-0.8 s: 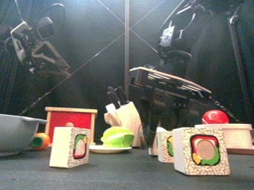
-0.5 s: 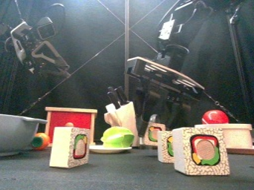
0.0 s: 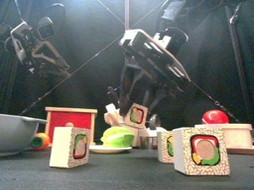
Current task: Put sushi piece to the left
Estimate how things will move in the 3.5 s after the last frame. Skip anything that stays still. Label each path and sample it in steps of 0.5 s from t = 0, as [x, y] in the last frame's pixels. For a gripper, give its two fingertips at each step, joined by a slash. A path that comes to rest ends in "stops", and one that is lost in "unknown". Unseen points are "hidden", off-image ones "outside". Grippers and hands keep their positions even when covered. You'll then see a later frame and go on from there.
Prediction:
toy sushi piece: [135, 116] [123, 108] [114, 121] [108, 126] [105, 135] [102, 143] [101, 147] [100, 149]
right gripper: [122, 115]/[143, 121] [114, 106]/[130, 111] [105, 123]/[122, 121] [98, 129]/[116, 127] [95, 140]/[114, 134] [92, 151]/[112, 141] [91, 155]/[109, 144] [91, 158]/[107, 146]

